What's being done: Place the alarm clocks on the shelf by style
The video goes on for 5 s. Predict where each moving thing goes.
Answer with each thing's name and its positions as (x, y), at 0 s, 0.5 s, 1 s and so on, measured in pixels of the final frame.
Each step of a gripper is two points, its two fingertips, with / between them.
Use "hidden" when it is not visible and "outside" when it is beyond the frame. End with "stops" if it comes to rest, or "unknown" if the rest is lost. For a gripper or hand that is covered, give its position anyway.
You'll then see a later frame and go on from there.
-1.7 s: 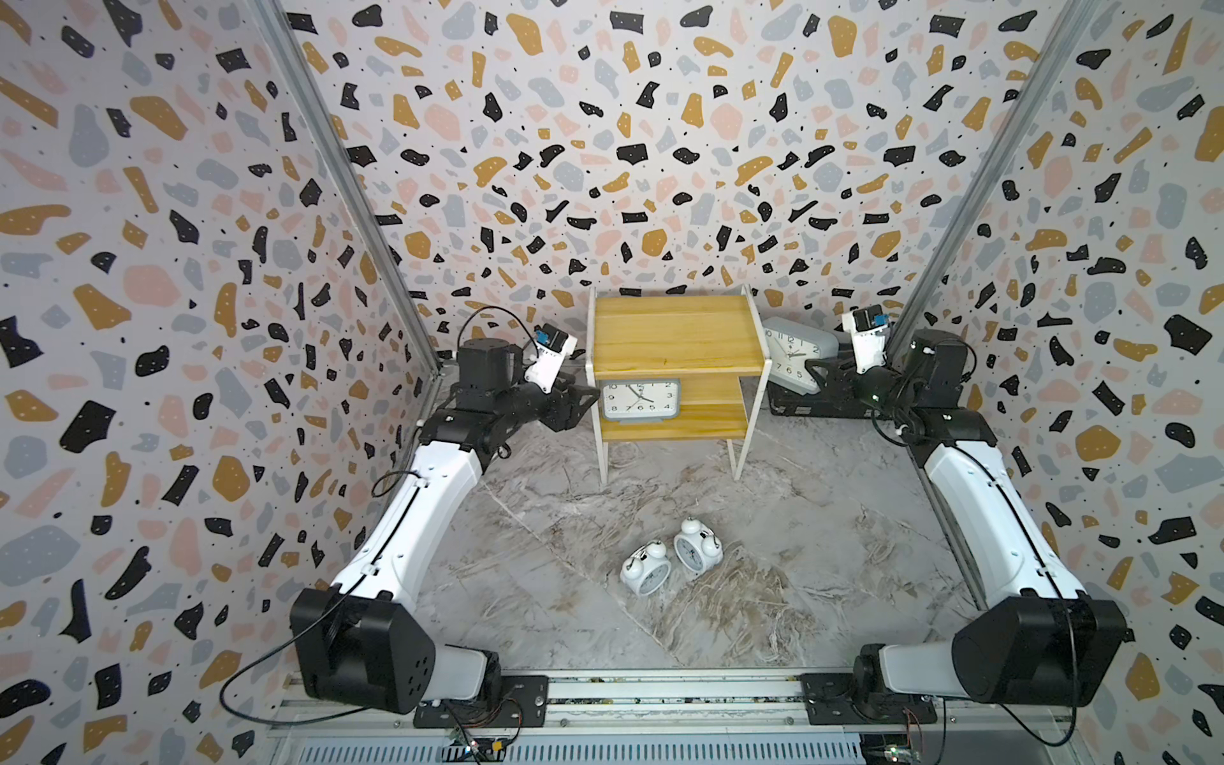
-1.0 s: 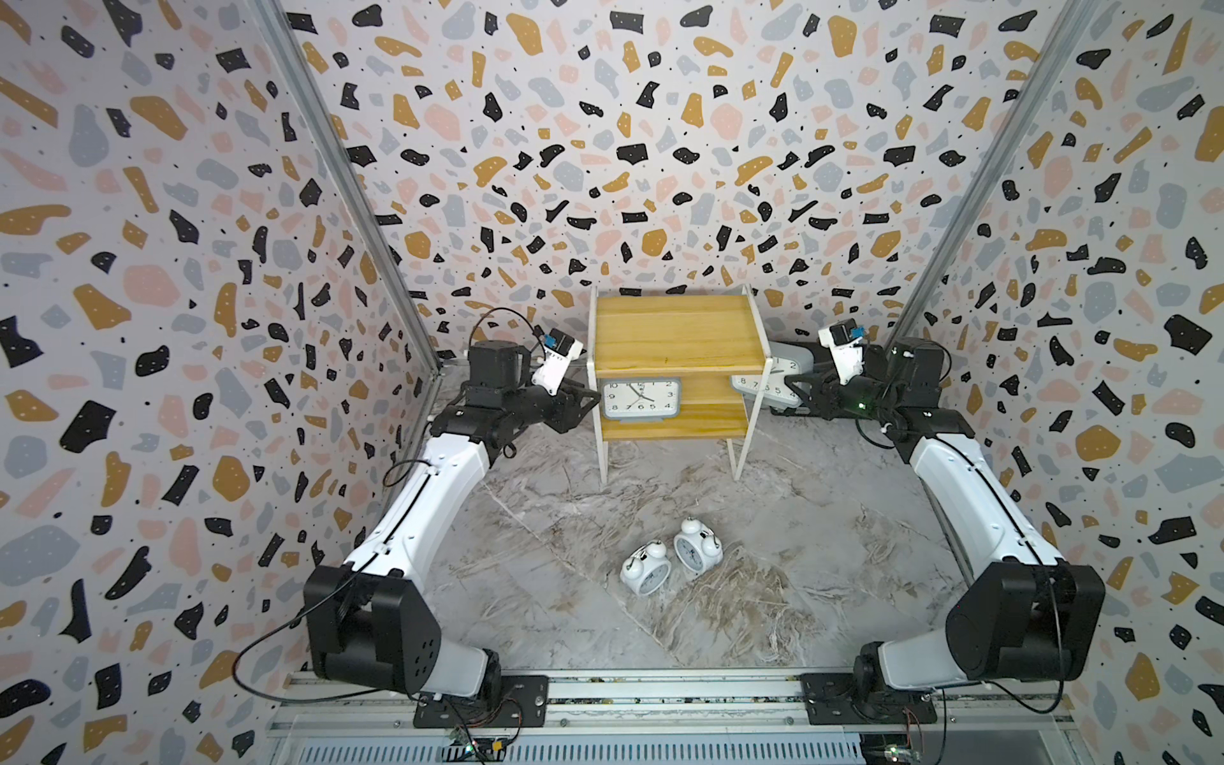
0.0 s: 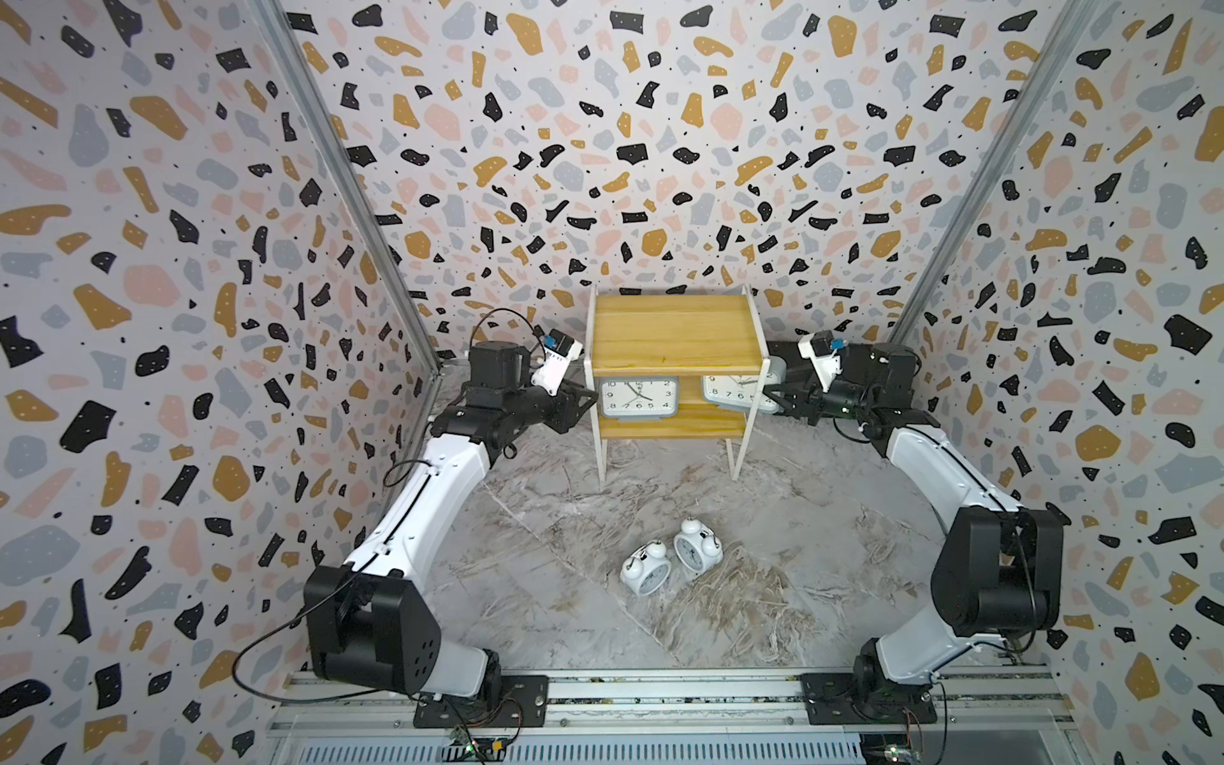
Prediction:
grey square alarm clock: (744, 386) (733, 390) (727, 392) (722, 392) stops

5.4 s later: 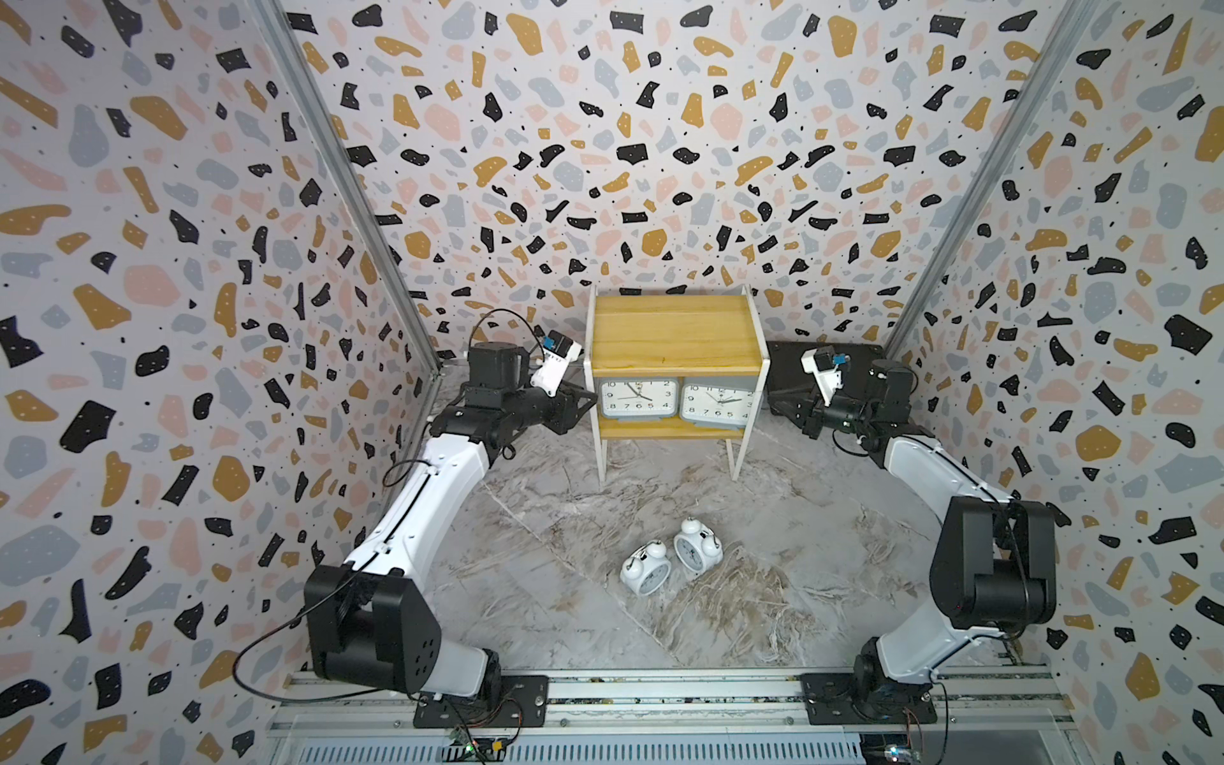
left gripper: (599, 398)/(591, 390) (599, 398)/(591, 390) (599, 398)/(591, 390) (599, 399)/(591, 392) (596, 403)/(589, 395) (603, 457)/(591, 445) (616, 523)/(601, 507) (630, 559)/(618, 544) (638, 560)/(628, 548) (641, 559)/(635, 552) (643, 544)/(639, 540)
right gripper: (769, 398)/(775, 390) (763, 400)/(769, 392) (759, 402)/(764, 394) (758, 403)/(765, 393) (769, 408)/(779, 392) (781, 440)/(799, 427) (784, 476)/(808, 467) (781, 489)/(806, 482) (782, 488)/(807, 482) (782, 488)/(807, 482) (771, 488)/(792, 478)

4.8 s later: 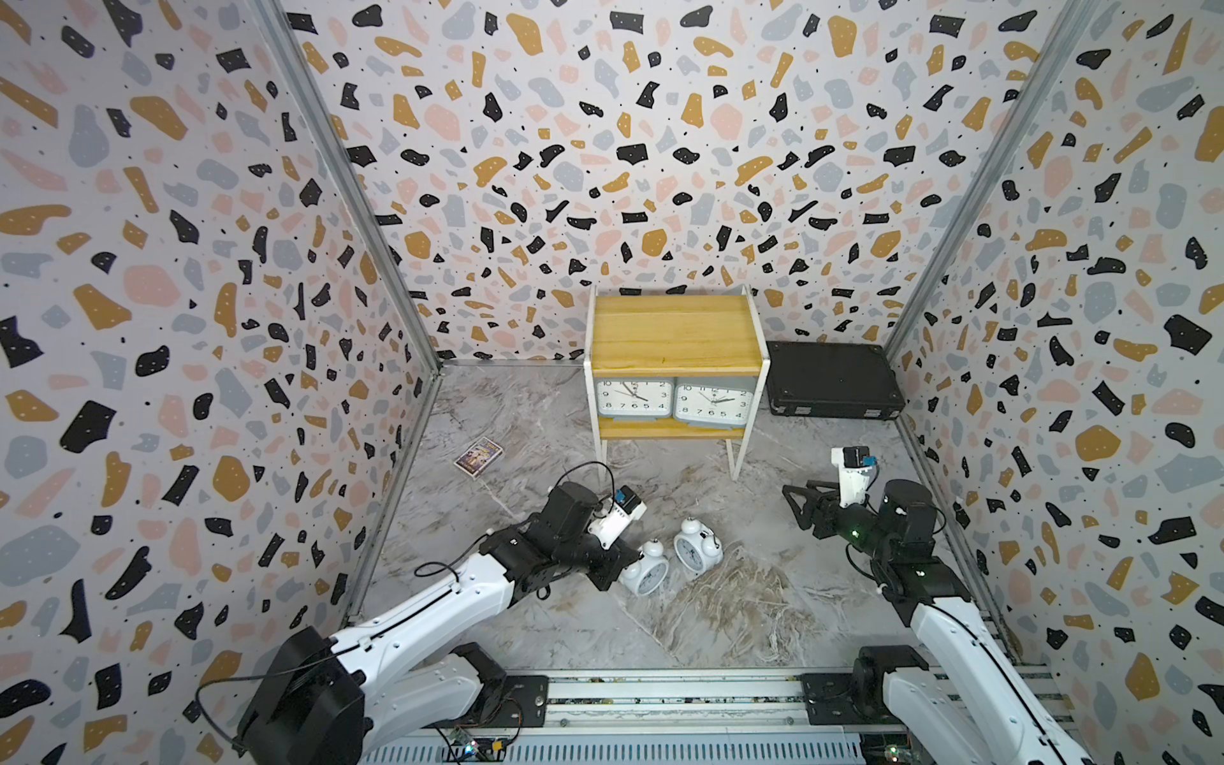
white twin-bell alarm clock: (646, 570) (648, 540) (657, 517) (670, 513) (672, 516) (673, 517) (674, 510) (677, 498) stops
left gripper: (641, 557)/(637, 553) (646, 525)/(642, 521) (657, 500)/(654, 497) (671, 493)/(667, 490) (672, 494)/(668, 490) (672, 494)/(668, 486) (666, 495)/(661, 480) (655, 504)/(649, 491) (659, 511)/(651, 499) (661, 511)/(655, 500) (662, 501)/(655, 489)
right gripper: (782, 488)/(807, 482) (755, 489)/(769, 472) (722, 491)/(730, 467) (694, 491)/(696, 469) (683, 496)/(687, 481) (680, 493)/(682, 487) (680, 486)/(682, 480) (684, 470)/(686, 464) (685, 470)/(687, 464) (685, 470)/(687, 465) (692, 469)/(692, 448)

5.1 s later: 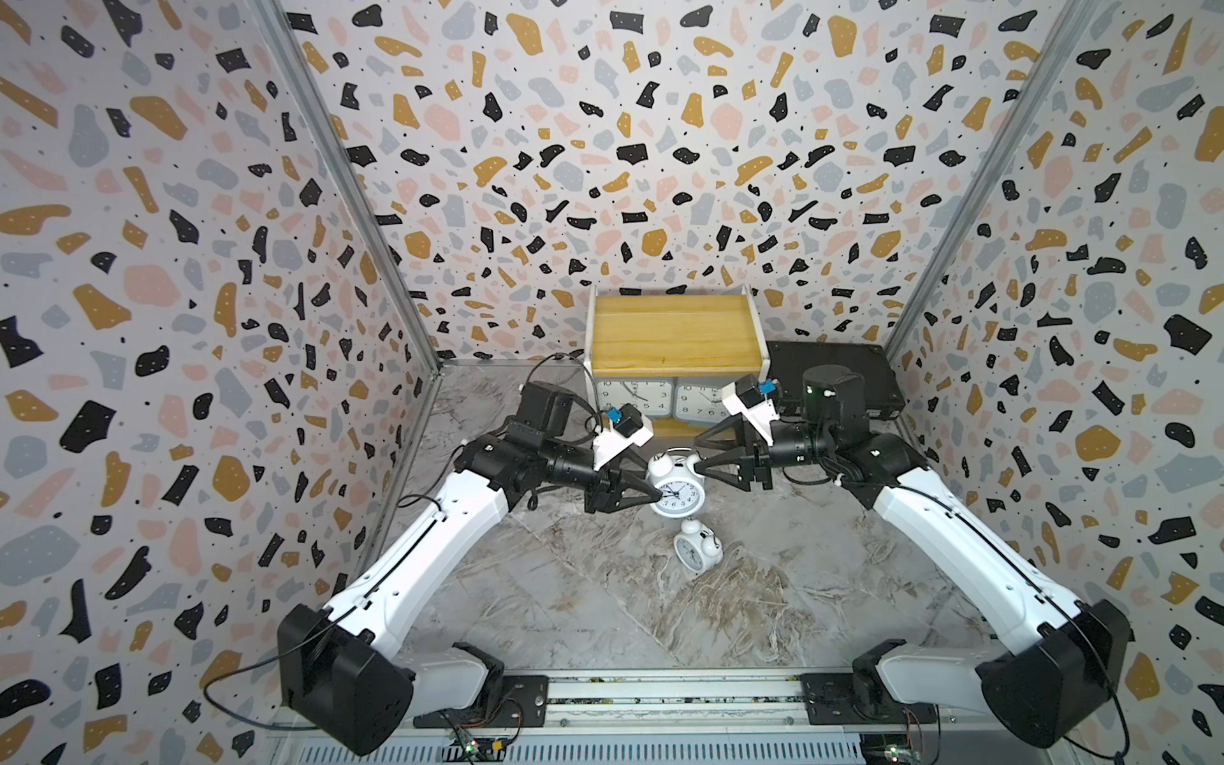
white twin-bell alarm clock: (675, 490) (669, 425) (654, 365) (650, 353) (646, 341) (643, 329) stops
left gripper: (662, 497)/(654, 486) (656, 438)/(648, 425) (646, 379)/(639, 365) (643, 365)/(635, 353) (640, 352)/(631, 340) (637, 339)/(627, 327) (636, 339)/(626, 327) (635, 339)/(626, 327) (632, 338)/(622, 326) stops
right gripper: (694, 469)/(694, 442) (742, 426)/(763, 409) (753, 405)/(771, 396) (751, 403)/(767, 395) stops

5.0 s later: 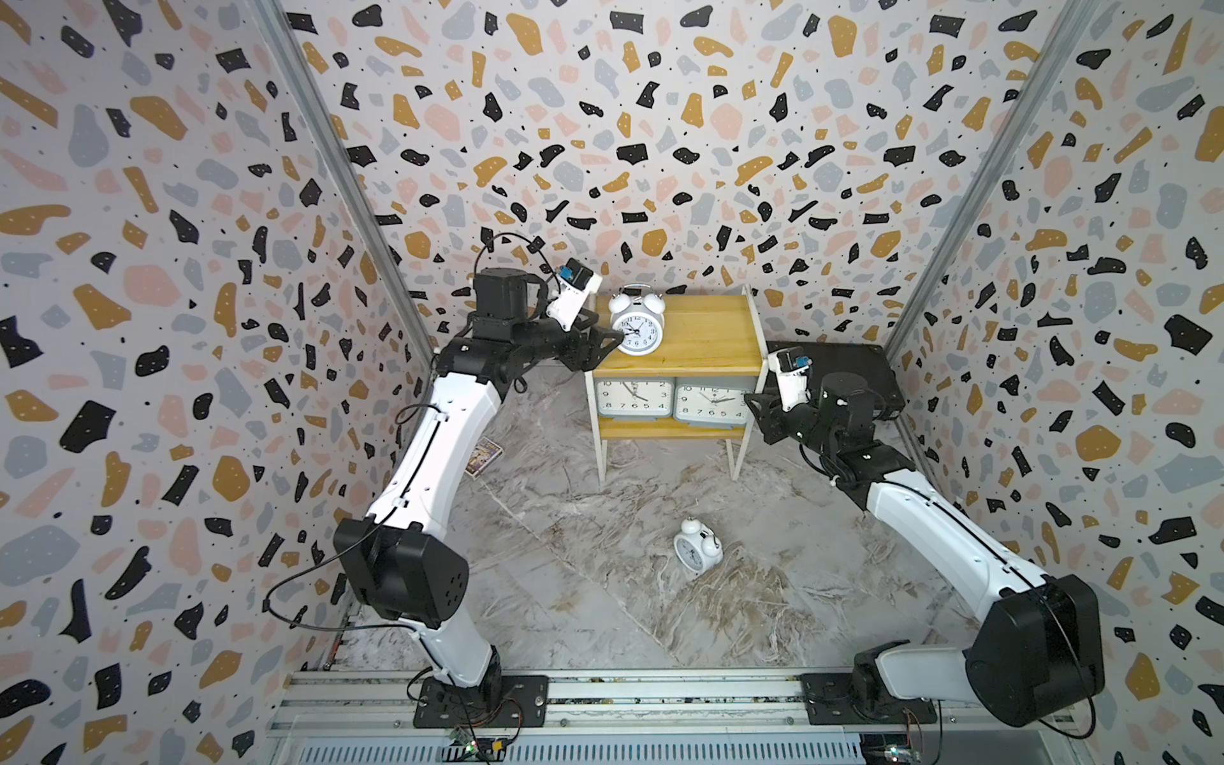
white twin-bell alarm clock: (698, 549) (698, 549) (698, 549) (698, 549) (698, 549) (698, 549) (700, 548) (696, 541) (678, 536) (676, 548) (672, 545)
left gripper: (625, 337)/(612, 325) (620, 342)/(593, 321) (608, 394)/(576, 375) (600, 439)/(569, 425) (600, 456)/(571, 446) (603, 464)/(574, 453) (606, 469)/(578, 456) (625, 486)/(604, 467) (659, 518)/(654, 490) (671, 527)/(670, 508) (673, 520)/(671, 514)
right gripper: (744, 398)/(759, 392) (746, 398)/(761, 394) (755, 436)/(780, 425) (751, 493)/(772, 475) (734, 527)/(752, 510) (715, 537)/(730, 523) (709, 536)/(718, 528) (705, 527)/(710, 521) (691, 519)/(695, 513) stops

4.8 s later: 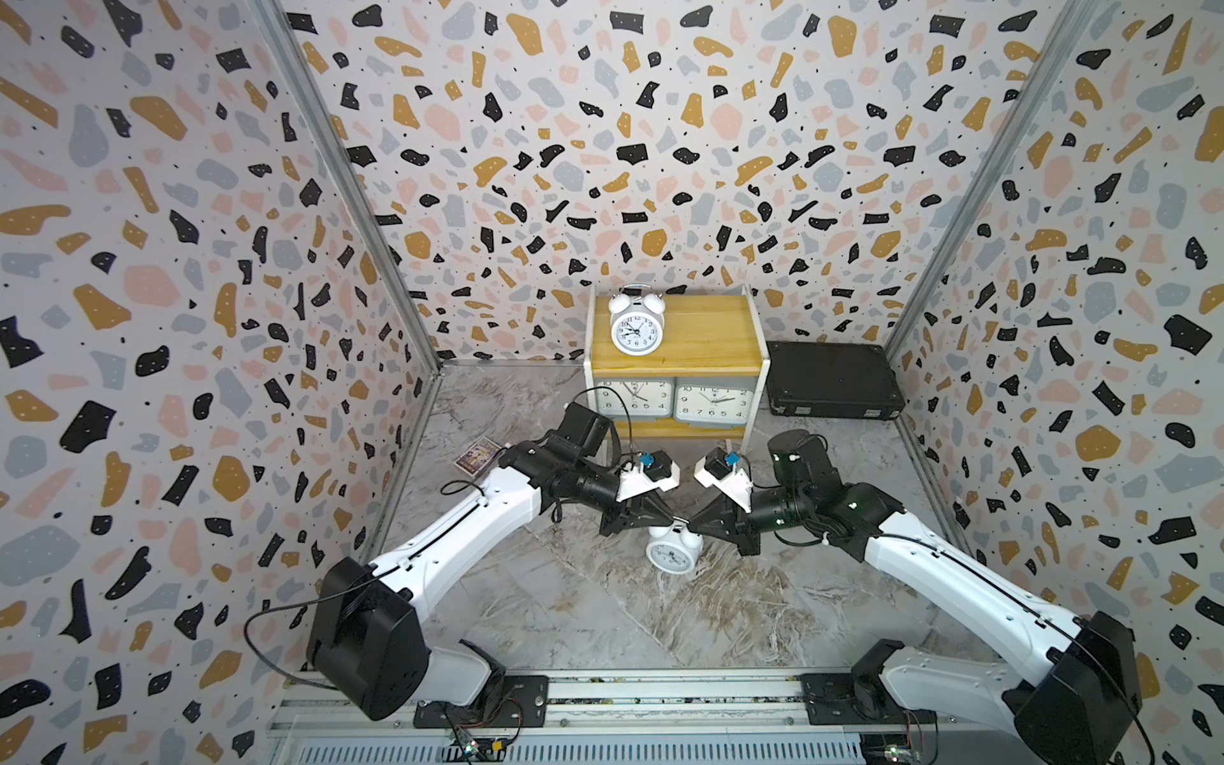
white twin-bell alarm clock: (673, 549) (670, 533) (668, 515) (673, 518) (675, 521) (678, 518) (694, 476) (708, 420) (715, 369) (713, 338) (709, 321)
left gripper: (673, 522)/(671, 514) (672, 513)/(670, 507) (670, 496)/(666, 490) (672, 497)/(668, 491) (673, 497)/(669, 492) (670, 490)/(665, 470) (631, 447)/(612, 426) (611, 417)/(588, 402) (606, 396)/(586, 388) stops
right gripper: (687, 528)/(690, 522) (685, 528)/(692, 504) (687, 534)/(698, 498) (689, 534)/(701, 501) (689, 532)/(699, 510) (690, 527)/(698, 513) (703, 488)/(712, 475) (715, 432)/(725, 420) (723, 382)/(732, 370) (720, 349)/(730, 337) (717, 331)/(727, 319)

